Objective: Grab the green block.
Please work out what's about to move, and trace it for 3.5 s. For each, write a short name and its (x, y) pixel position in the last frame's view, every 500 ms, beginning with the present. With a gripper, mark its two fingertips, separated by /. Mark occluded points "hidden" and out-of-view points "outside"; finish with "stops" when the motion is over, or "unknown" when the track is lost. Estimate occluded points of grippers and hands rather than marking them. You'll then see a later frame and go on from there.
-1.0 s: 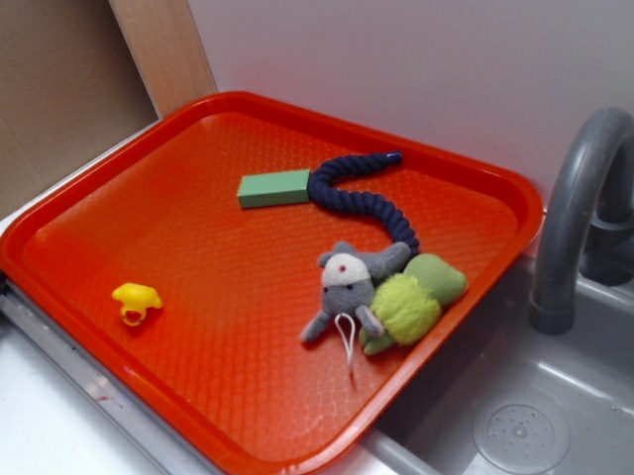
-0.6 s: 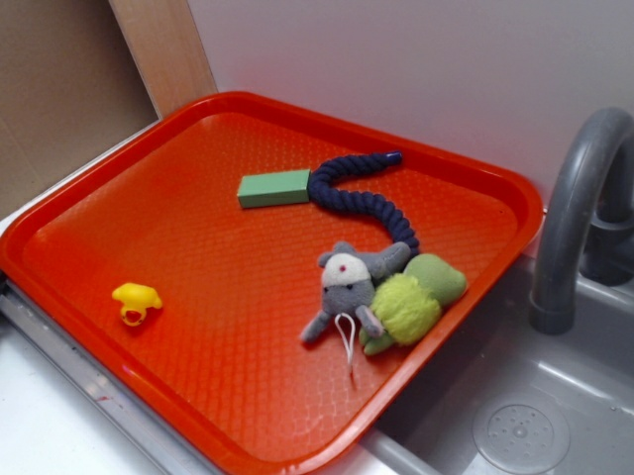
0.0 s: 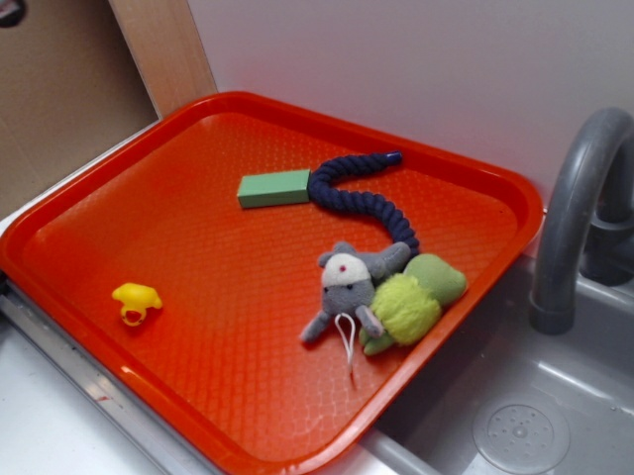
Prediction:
green block: (274, 188) (274, 188) (274, 188) (274, 188) (274, 188) (273, 188) (266, 189) (178, 149)
robot's right gripper: outside/(9, 4) outside/(139, 29) (222, 65)/(228, 100) (253, 128)/(249, 168) (250, 162)/(248, 200) (267, 179)/(264, 216) (265, 187)/(267, 217) (137, 127)/(162, 161)

